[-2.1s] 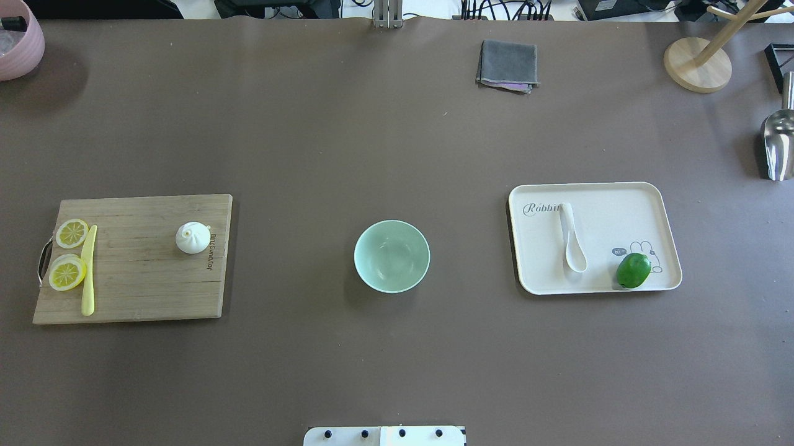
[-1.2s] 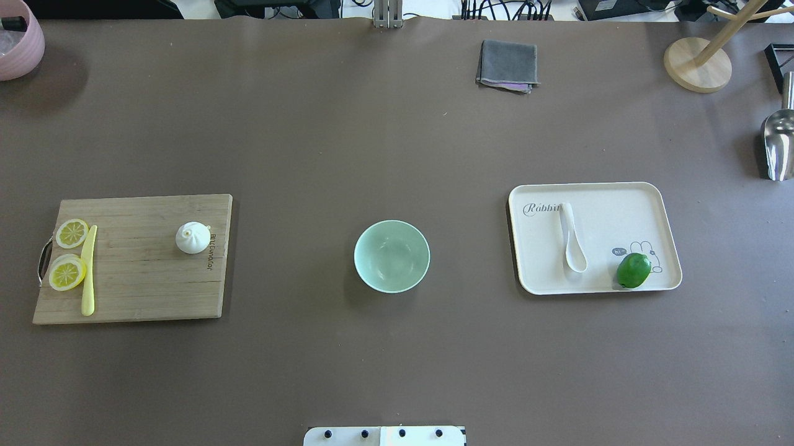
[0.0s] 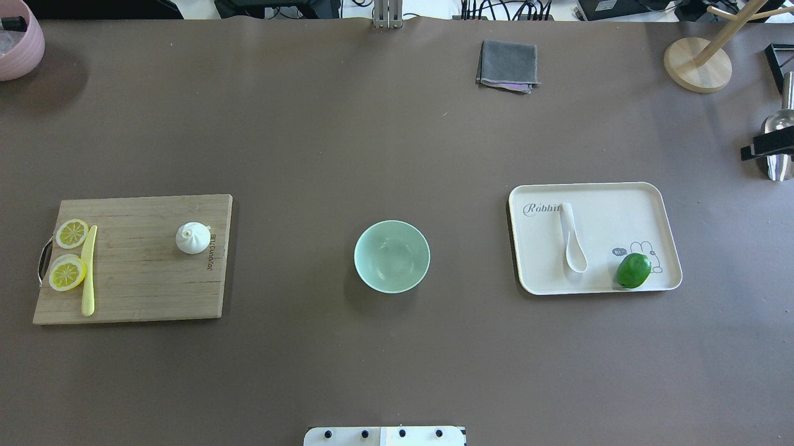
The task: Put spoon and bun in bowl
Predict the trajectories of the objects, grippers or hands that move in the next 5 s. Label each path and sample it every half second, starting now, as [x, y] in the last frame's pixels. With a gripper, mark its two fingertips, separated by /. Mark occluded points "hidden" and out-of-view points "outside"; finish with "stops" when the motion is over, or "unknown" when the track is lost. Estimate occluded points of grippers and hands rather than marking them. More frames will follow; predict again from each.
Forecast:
white ceramic spoon: [573, 240] [573, 240] [573, 240] [573, 240] [573, 240] [569, 238] [548, 230] [471, 212] [396, 217] [394, 240] [394, 247]
robot's left gripper: outside [9, 117]/[40, 140] [14, 119]/[44, 142] [15, 120]/[45, 143] [17, 122]/[47, 145] [18, 123]/[48, 146] [19, 124]/[49, 147] stops
robot's right gripper: [743, 155]/[789, 156] [643, 171]/[689, 175] [583, 198]/[627, 200] [559, 221]/[597, 220] [557, 228]/[584, 227] [564, 227]/[571, 227] [542, 217]/[550, 218] [474, 193]/[482, 196] [407, 203]/[413, 208] [400, 216]/[409, 223] [412, 187]/[452, 205]

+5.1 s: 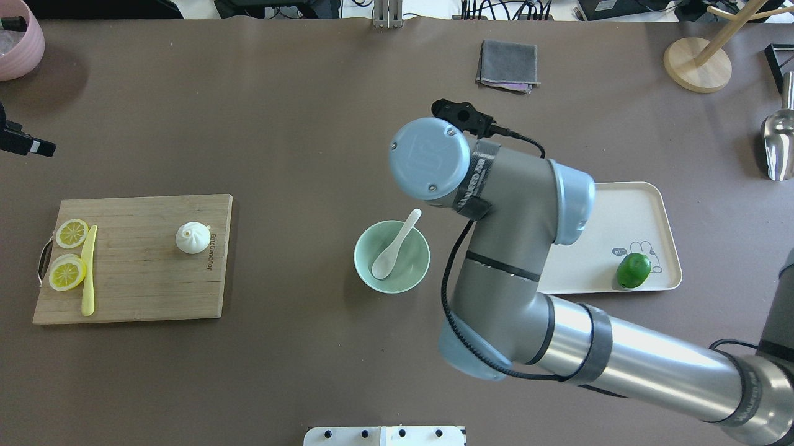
white steamed bun: [192, 237] [192, 237] [192, 237] [192, 237] [192, 237] [192, 237] [196, 237] [228, 227] [310, 221] [378, 244] [386, 264]
robot's left gripper: [23, 133]/[54, 151] [71, 162]/[108, 171] [118, 197]/[158, 209] [141, 217]/[180, 230] [165, 229]/[204, 244] [173, 231]/[210, 247] [186, 238]/[210, 249] [219, 230]/[226, 233] [309, 228]/[314, 229] [376, 251]/[381, 253] [364, 243]/[401, 254]
robot's right gripper: [423, 179]/[468, 197] [524, 136]/[576, 141] [651, 135]/[702, 130] [761, 145]/outside outside outside outside outside outside stops

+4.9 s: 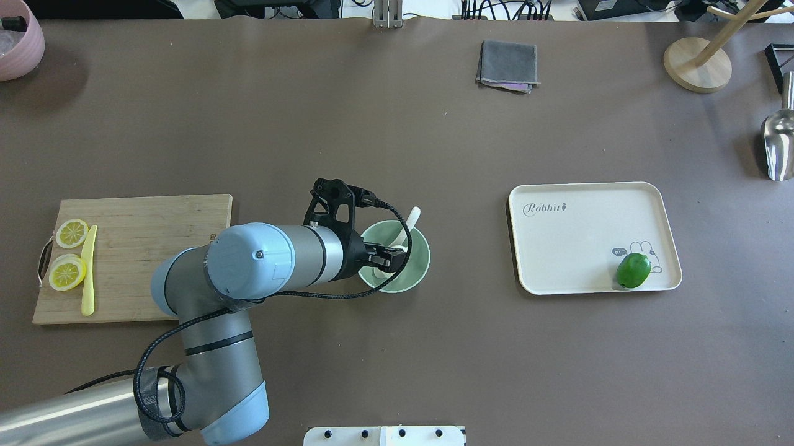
white steamed bun: [386, 264] [390, 268] [392, 270] [393, 271] [394, 271] [396, 271] [404, 271] stops
robot's left gripper: [366, 244]/[399, 254] [341, 223]/[386, 235] [224, 157]/[270, 172] [28, 88]/[73, 111] outside outside outside stops

